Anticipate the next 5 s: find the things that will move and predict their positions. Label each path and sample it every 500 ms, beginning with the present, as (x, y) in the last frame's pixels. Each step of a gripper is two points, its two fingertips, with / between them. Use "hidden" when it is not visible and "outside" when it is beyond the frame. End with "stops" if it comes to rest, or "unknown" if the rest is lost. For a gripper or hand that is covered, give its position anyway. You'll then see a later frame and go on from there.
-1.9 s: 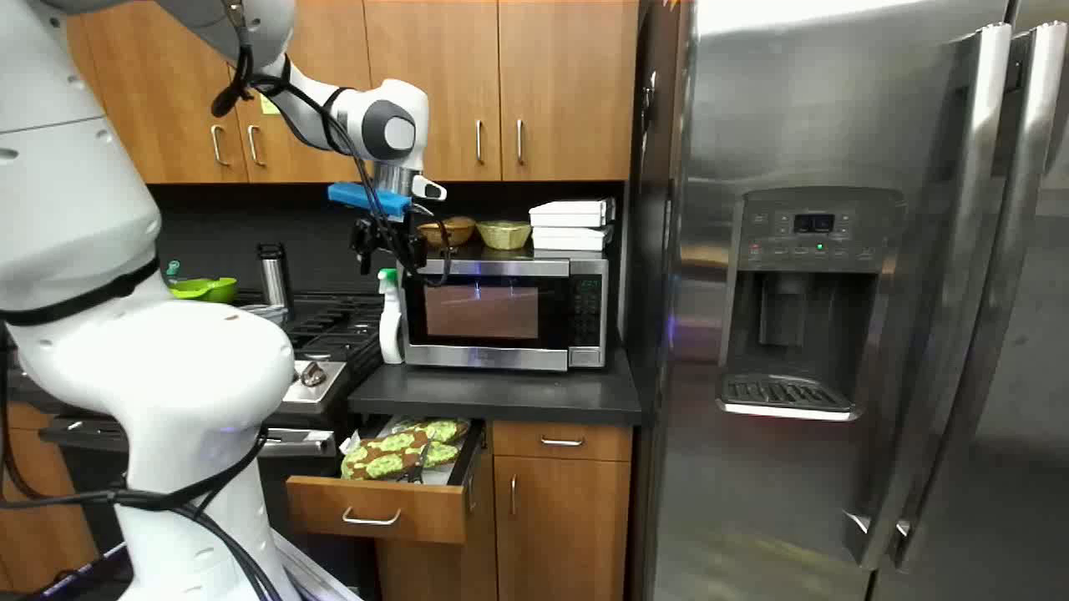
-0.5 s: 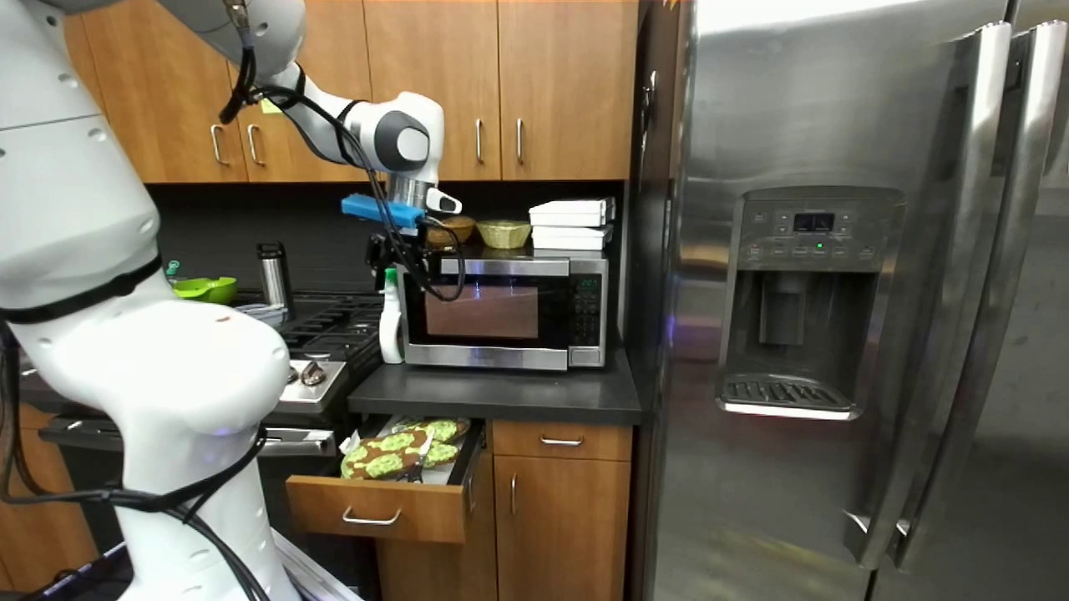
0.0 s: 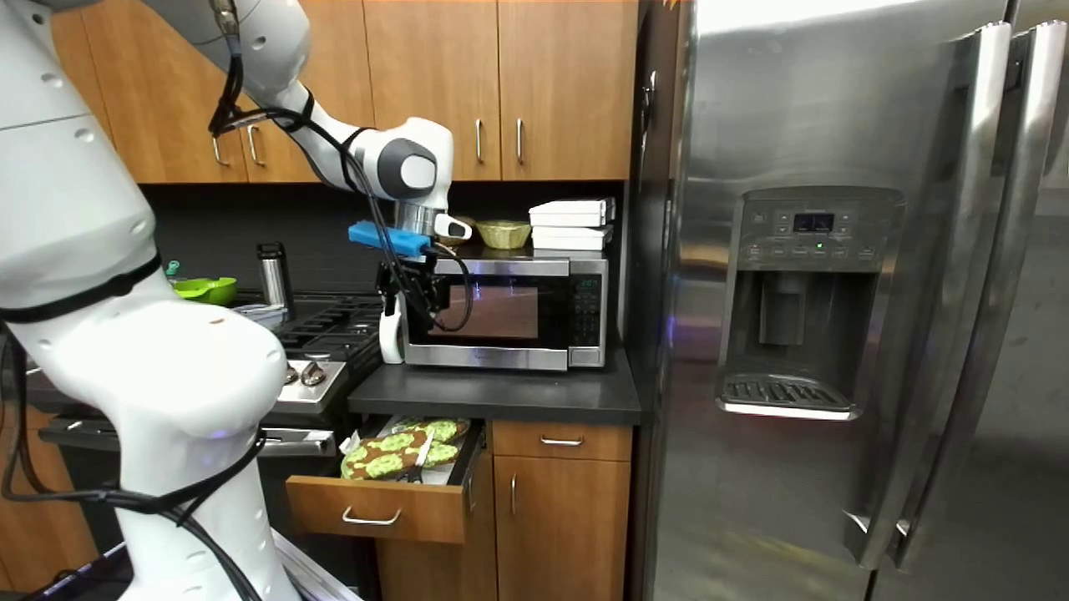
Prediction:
gripper: (428, 330)/(392, 318) (434, 345)/(398, 332) (431, 360)/(400, 344) (434, 376)/(410, 357) (439, 396)/(422, 374) (431, 420)/(421, 395) (424, 434)/(421, 406) (403, 457)/(410, 428) (380, 477)/(394, 447) (374, 484)/(390, 453) (371, 488)/(386, 456)

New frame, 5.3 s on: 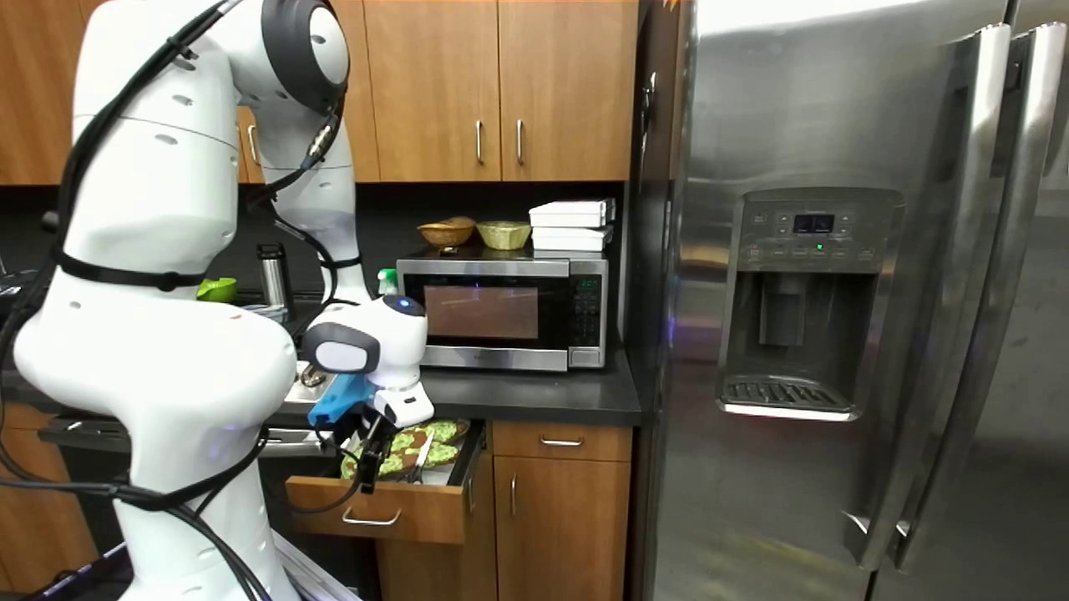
gripper: (369, 490)/(384, 457) (367, 499)/(381, 468) (373, 498)/(383, 469) (377, 492)/(386, 463) (383, 480)/(391, 453) (388, 472)/(396, 446) stops

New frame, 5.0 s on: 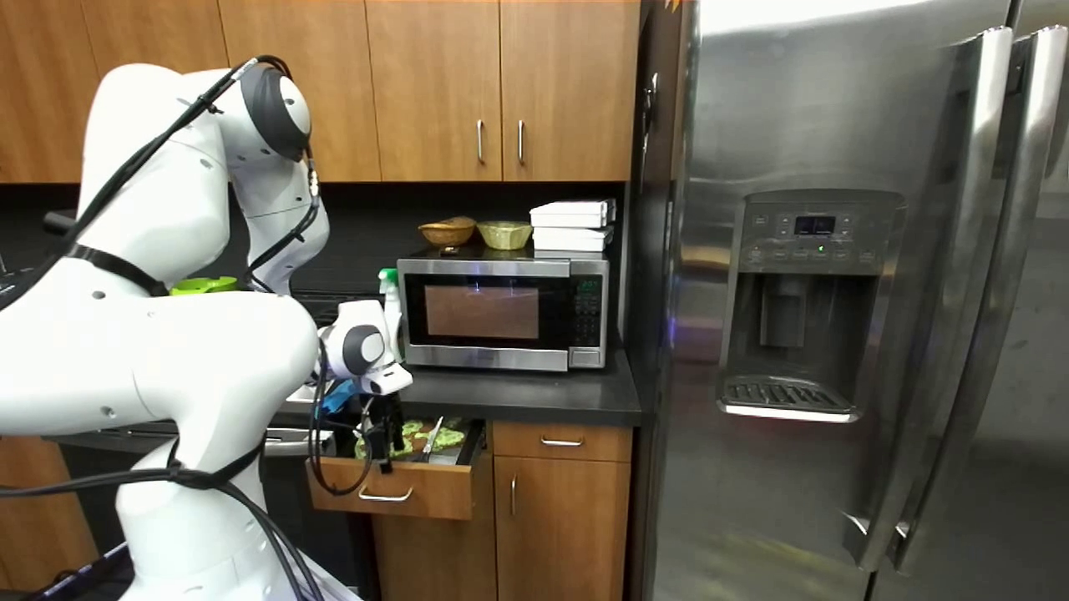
gripper: (390, 470)/(401, 449) (391, 469)/(401, 448) (388, 462)/(398, 441) (373, 401)/(379, 379) (341, 419)/(347, 396) (328, 417)/(322, 397) (321, 417)/(307, 405) (335, 421)/(319, 414) (346, 429)/(331, 416) (344, 446)/(328, 432) (350, 458)/(331, 444)

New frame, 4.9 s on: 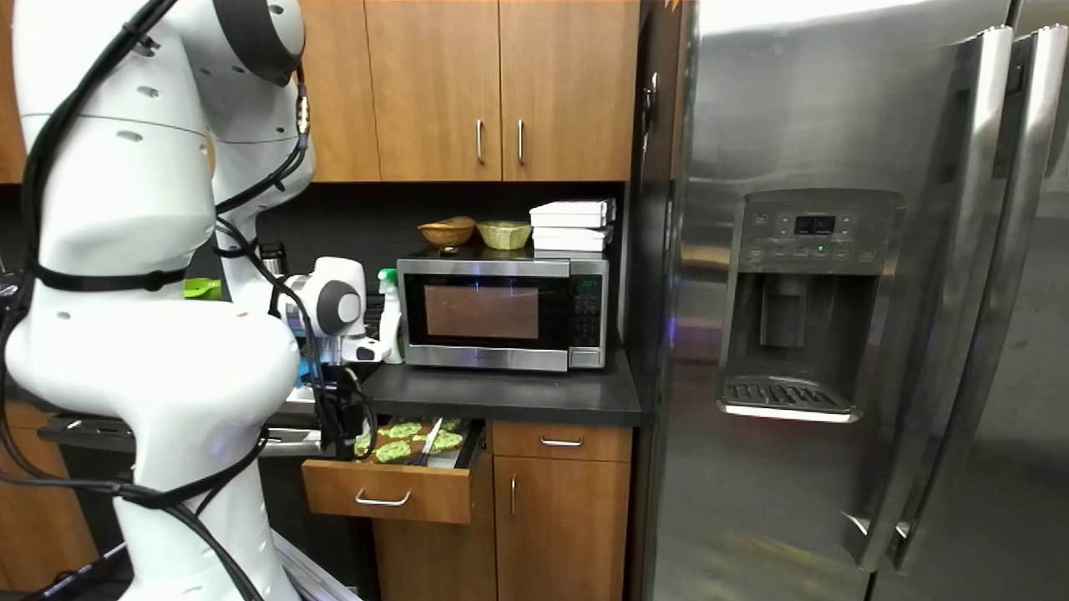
gripper: (349, 455)/(329, 441) (372, 456)/(350, 441) (376, 470)/(353, 453) (369, 490)/(348, 471) (370, 499)/(350, 479) (376, 501)/(358, 481) (377, 499)/(360, 479) stops

